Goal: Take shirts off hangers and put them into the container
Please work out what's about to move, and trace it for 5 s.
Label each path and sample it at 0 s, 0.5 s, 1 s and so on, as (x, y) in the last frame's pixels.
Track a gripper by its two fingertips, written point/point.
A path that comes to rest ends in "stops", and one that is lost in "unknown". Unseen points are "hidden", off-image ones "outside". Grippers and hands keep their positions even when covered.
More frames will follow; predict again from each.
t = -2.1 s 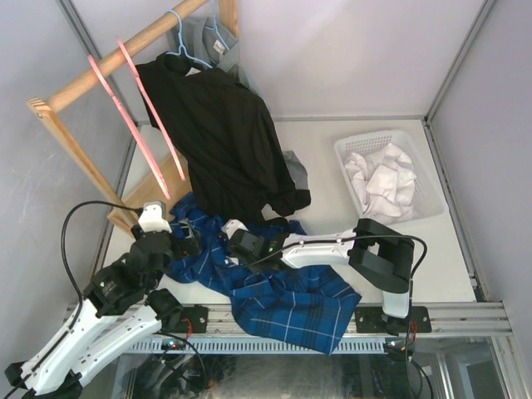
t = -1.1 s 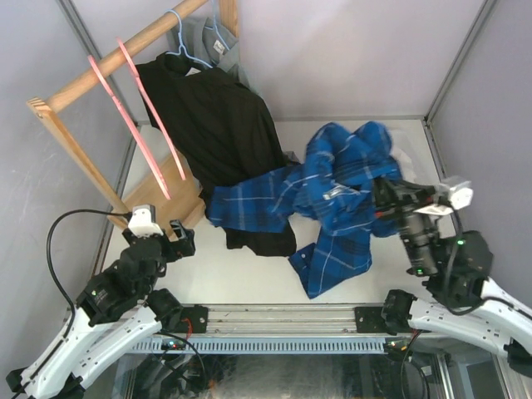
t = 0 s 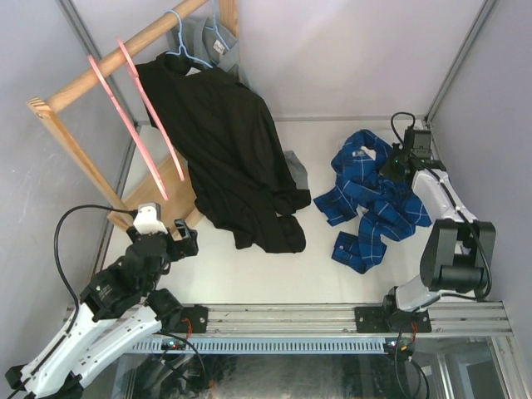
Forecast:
blue plaid shirt: (376, 199) (378, 201) (379, 203) (380, 206) (379, 202) (364, 195) (360, 193) (362, 193) (363, 192) (363, 183) (361, 175)
white plastic basket: (390, 181) (390, 181) (390, 182) (390, 182) (390, 182) (377, 175) (373, 173) stops
robot's right gripper: (382, 173)/(383, 173) (379, 189)/(383, 191) (381, 140)/(393, 145) (357, 178)/(368, 182) (425, 157)/(438, 166) (379, 202)/(390, 209) (386, 186)/(399, 193) (337, 215)/(356, 216) (323, 248)/(345, 250) (331, 242)/(332, 242) (393, 149)/(393, 149)

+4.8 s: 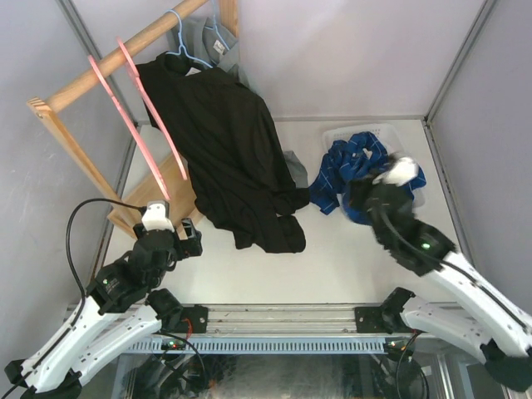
blue plaid shirt: (364, 178) (365, 177) (377, 194) (381, 198) (381, 197) (382, 195) (391, 193) (388, 195) (380, 197) stops
white plastic basket: (372, 171) (372, 171) (389, 186) (394, 190) (394, 190) (394, 190) (394, 190) (388, 191) (381, 192) stops
robot's right gripper: (353, 181)/(354, 181) (363, 162)/(364, 162) (370, 204)/(373, 206) (347, 180)/(364, 182) (320, 229)/(336, 228) (329, 228)/(329, 228) (401, 153)/(402, 154) (372, 206)/(374, 207) (377, 189)/(390, 193) (407, 185)/(424, 195) (419, 183)/(431, 191)

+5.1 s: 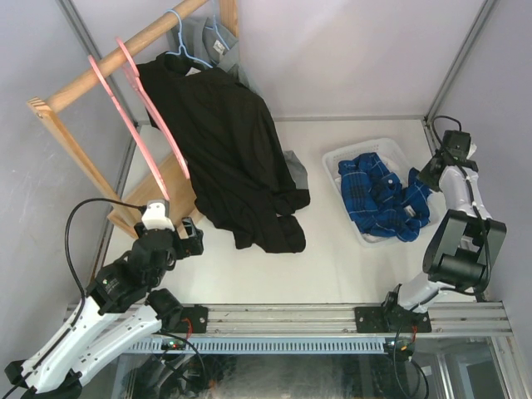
light blue hanger: (193, 72) (193, 72) (193, 72) (193, 72) (193, 72) (192, 72) (190, 73) (185, 75) (184, 73) (186, 67) (188, 60)
robot's right gripper: (421, 181)/(427, 185) (397, 179)/(398, 179) (385, 192)/(389, 193) (376, 143)/(390, 146) (296, 143)/(310, 131) (266, 104)/(285, 90) (235, 99)/(243, 92) (221, 133)/(228, 125) (214, 112)/(223, 104) (219, 111)/(219, 111) (214, 102)/(214, 102)

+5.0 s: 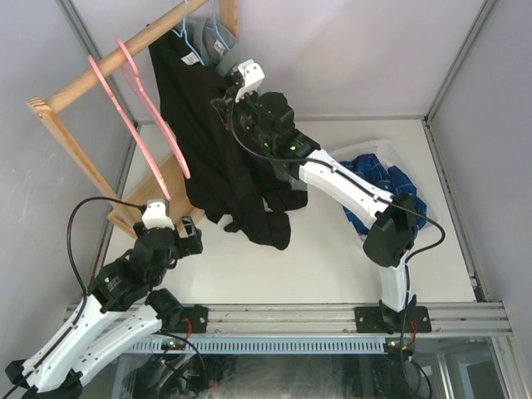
black shirt: (221, 148) (227, 150) (238, 189) (233, 204) (233, 222) (236, 224) (284, 209) (292, 189) (286, 145) (282, 245) (278, 248)
light blue hanger: (188, 60) (202, 62) (232, 152) (228, 200) (220, 227) (223, 228) (300, 158) (315, 122) (310, 76) (245, 217) (229, 237)
robot's left gripper: (168, 234)/(198, 231) (168, 234)/(198, 231) (168, 234)/(199, 231) (164, 234)/(192, 229) (187, 222)/(210, 222) (197, 220)/(219, 222) (171, 219)/(193, 219) (161, 220)/(183, 217) (155, 225)/(176, 221) (165, 222)/(187, 220) (202, 223)/(222, 227)
robot's right gripper: (213, 101)/(214, 101) (231, 105)/(231, 105) (271, 190)/(272, 190) (268, 237)/(269, 237) (268, 257)/(268, 257) (274, 257)/(274, 257) (338, 212)/(339, 212) (364, 185)/(364, 184) (357, 135)/(358, 134) (295, 242)/(296, 241) (275, 250)/(275, 249)

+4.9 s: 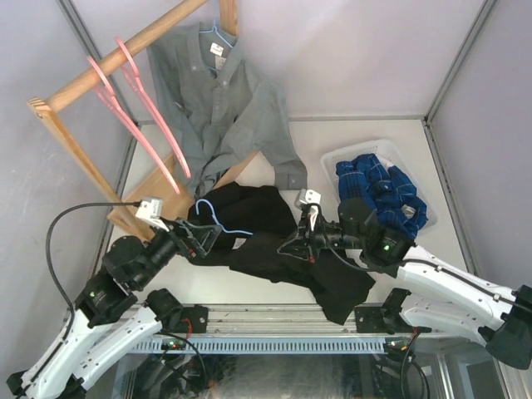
black shirt: (278, 248) (276, 248) (276, 248) (276, 249) (275, 250) (274, 252) (273, 253) (267, 256) (261, 261) stops
light blue hanger: (229, 237) (224, 236) (221, 237) (221, 240) (219, 243) (216, 245) (213, 248) (204, 250) (200, 253) (204, 253) (211, 255)
robot's left gripper: (199, 222)/(220, 225) (204, 220)/(221, 222) (207, 218)/(219, 219) (216, 218)/(217, 218) (214, 225)/(214, 225) (218, 230)/(218, 230) (214, 230)/(214, 230) (189, 228)/(189, 228) (178, 228)/(178, 228) (185, 225)/(185, 225) (207, 226)/(207, 226)
robot's right gripper: (277, 249)/(278, 249) (273, 250)/(273, 250) (272, 250)/(273, 250) (273, 253)/(273, 253) (266, 245)/(272, 230) (246, 258)/(249, 250) (249, 251)/(249, 251) (260, 235)/(260, 235) (280, 238)/(280, 238) (276, 244)/(281, 235) (269, 256)/(275, 240)

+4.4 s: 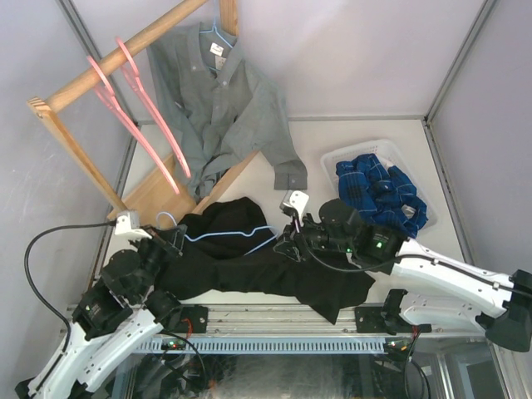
light blue hanger: (203, 253) (210, 255) (218, 257) (225, 248) (229, 240) (237, 233) (259, 225) (266, 194) (266, 165) (252, 145) (226, 131)
robot's left gripper: (183, 225)/(183, 225) (203, 225)/(203, 225) (210, 227)/(210, 227) (198, 234)/(219, 235) (191, 242)/(214, 239) (209, 243)/(209, 243) (191, 244)/(191, 244) (197, 244)/(197, 244) (189, 240)/(210, 237) (166, 235)/(194, 231) (154, 234)/(184, 228)
robot's right gripper: (275, 246)/(278, 239) (272, 251)/(279, 235) (264, 264)/(264, 264) (269, 254)/(269, 254) (269, 249)/(269, 249) (278, 248)/(278, 247) (314, 247)/(314, 247) (325, 226)/(325, 226) (302, 209)/(302, 209) (289, 185)/(289, 185) (265, 171)/(266, 171)

